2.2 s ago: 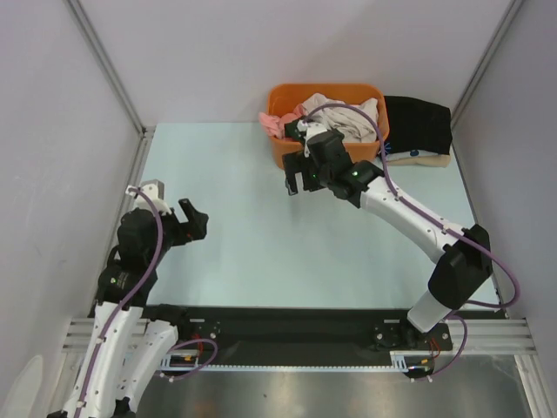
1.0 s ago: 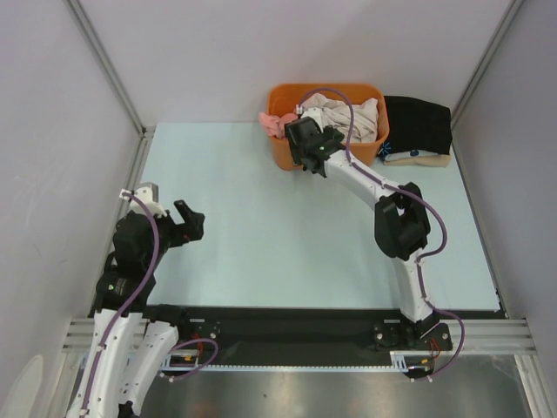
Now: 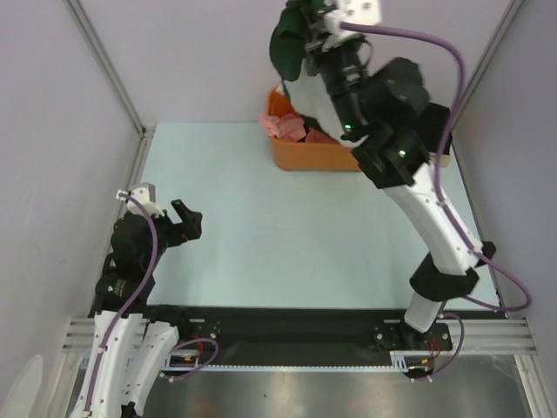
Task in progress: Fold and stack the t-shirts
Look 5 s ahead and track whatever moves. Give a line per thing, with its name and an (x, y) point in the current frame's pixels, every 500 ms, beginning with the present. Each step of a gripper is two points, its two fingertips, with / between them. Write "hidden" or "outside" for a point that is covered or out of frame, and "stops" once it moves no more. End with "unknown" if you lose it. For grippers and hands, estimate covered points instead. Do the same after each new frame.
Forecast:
white and green Charlie Brown t-shirt: (312, 78) (341, 174) (346, 197) (346, 198) (346, 198) (348, 197) (338, 199) (385, 245) (412, 288) (404, 302) (403, 299)
robot's left gripper: (169, 220)/(199, 213) (170, 220)/(200, 213) (236, 237)/(263, 237) (303, 243)/(328, 246) (329, 248)/(344, 249) (335, 241)/(335, 241) (266, 176)/(266, 176) (72, 158)/(72, 158) (261, 236)/(278, 247) (328, 310)/(345, 334) (388, 344)/(412, 374)
robot's right gripper: (309, 6)/(310, 6) (420, 139)/(420, 139) (430, 198)/(430, 198) (415, 215)/(415, 215) (416, 217)/(416, 217) (417, 218)/(417, 218) (426, 191)/(426, 191) (469, 205)/(469, 205) (426, 223)/(426, 223) (416, 225)/(416, 225) (414, 224)/(414, 224)

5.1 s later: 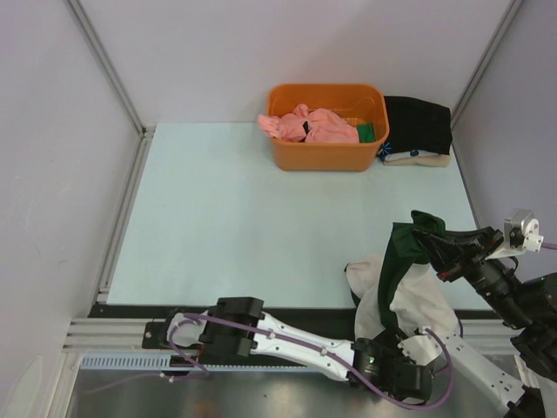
white and green Charlie Brown t-shirt: (403, 298) (403, 298) (390, 289) (338, 245) (282, 216) (287, 225) (314, 214) (321, 207) (267, 229) (293, 216) (312, 219)
robot's left gripper: (384, 349)/(406, 379) (381, 361)/(388, 370) (352, 334)/(352, 334) (203, 169)/(203, 169) (123, 124)/(123, 124) (160, 137)/(160, 137) (191, 108)/(191, 108) (220, 143)/(220, 143) (169, 155)/(169, 155) (213, 139)/(213, 139) (204, 144)/(229, 139)
robot's right gripper: (414, 225)/(414, 225) (417, 231)/(417, 231) (406, 232)/(406, 232) (429, 202)/(429, 202) (426, 193)/(426, 193) (412, 181)/(412, 181) (442, 124)/(442, 124) (428, 148)/(428, 148) (356, 176)/(356, 176) (408, 104)/(408, 104) (391, 137)/(406, 140)

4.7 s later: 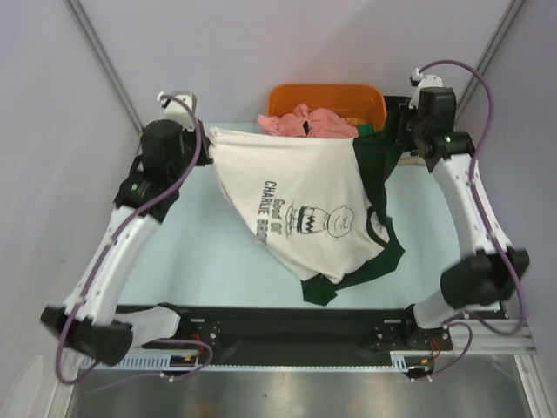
white and green Charlie Brown t-shirt: (315, 205) (310, 226) (310, 226) (310, 226) (309, 228) stops
orange plastic bin: (328, 127) (328, 127) (328, 127) (328, 127) (300, 131) (234, 136) (172, 137) stops
pink t-shirt: (308, 126) (308, 126) (308, 126) (309, 126) (284, 130) (221, 137) (158, 139) stops
robot's left gripper: (208, 139)/(208, 139) (199, 166)/(227, 159) (211, 180)/(236, 172) (266, 128)/(286, 124) (264, 137)/(268, 136) (141, 154)/(152, 146) (119, 151)/(143, 133) (156, 146)/(182, 133) (209, 203)/(236, 194) (190, 220)/(211, 202) (211, 212)/(211, 212)
robot's right gripper: (403, 130)/(403, 130) (381, 157)/(398, 160) (358, 191)/(372, 196) (352, 204)/(366, 205) (357, 207)/(372, 208) (355, 210)/(369, 211) (354, 218)/(368, 219) (342, 234)/(356, 235) (330, 211)/(344, 213) (308, 168)/(321, 171) (309, 176)/(309, 176)

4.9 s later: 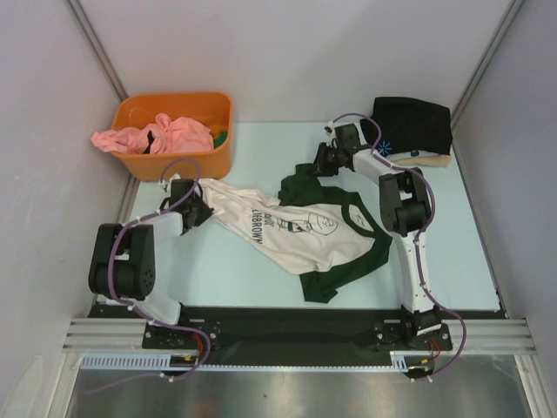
white and green Charlie Brown t-shirt: (307, 230) (303, 234) (303, 239) (300, 240) (299, 239) (297, 238) (285, 222) (293, 240) (296, 254) (295, 257) (296, 259)
robot's left gripper: (210, 213)/(211, 212) (199, 213)/(199, 213) (194, 256)/(214, 237) (169, 244)/(183, 224) (173, 222)/(183, 207) (185, 213)/(185, 213) (156, 155)/(156, 155) (75, 153)/(75, 153) (91, 140)/(91, 140) (176, 195)/(196, 179) (166, 180)/(191, 164)
robot's right gripper: (309, 174)/(311, 175) (330, 191)/(330, 191) (351, 211)/(351, 211) (347, 206)/(347, 206) (346, 204)/(346, 204) (353, 201)/(353, 201) (382, 152)/(382, 152) (506, 196)/(506, 196) (540, 125)/(540, 125) (370, 133)/(399, 134) (360, 148)/(386, 152)

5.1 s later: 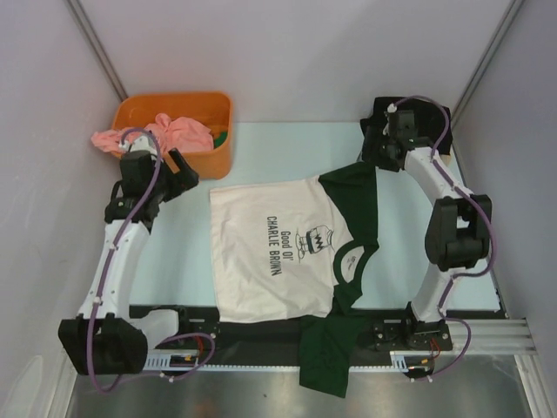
white and green Charlie Brown t-shirt: (296, 259) (296, 259) (296, 259) (296, 259) (296, 258) (297, 256) (297, 256) (297, 256) (294, 253) (290, 251) (288, 251)
pink t-shirt: (158, 138) (158, 138) (158, 138) (158, 138) (158, 138) (158, 138) (158, 138) (158, 137) (156, 130) stops
robot's left gripper: (170, 188)/(196, 175) (179, 210)/(206, 201) (180, 211)/(206, 201) (180, 211)/(206, 202) (180, 211)/(206, 202) (182, 213)/(208, 203) (196, 217)/(215, 206) (205, 207)/(218, 198) (209, 195)/(209, 195) (188, 187)/(188, 187) (173, 206)/(195, 195)
robot's right gripper: (358, 160)/(379, 166) (351, 174)/(364, 179) (353, 177)/(365, 182) (356, 179)/(363, 182) (350, 155)/(350, 155) (322, 152)/(343, 159) (367, 160)/(390, 171) (365, 185)/(385, 196) (368, 180)/(368, 180) (368, 153)/(368, 153) (353, 179)/(376, 186)

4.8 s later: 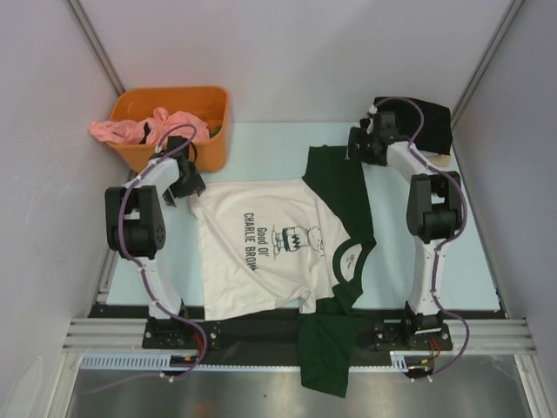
robot's left gripper: (175, 204)/(197, 195) (169, 218)/(190, 202) (199, 269)/(217, 255) (215, 276)/(216, 275) (198, 265)/(200, 264) (193, 272)/(209, 257) (199, 296)/(210, 284) (201, 297)/(225, 278) (211, 288)/(211, 288) (218, 270)/(218, 270) (218, 268)/(218, 268)
robot's right gripper: (347, 157)/(369, 161) (341, 234)/(365, 243) (337, 270)/(356, 277) (356, 273)/(356, 273) (395, 257)/(395, 257) (384, 221)/(407, 238) (350, 234)/(378, 243) (343, 259)/(371, 268) (338, 274)/(367, 280) (336, 314)/(364, 316) (338, 362)/(366, 358)

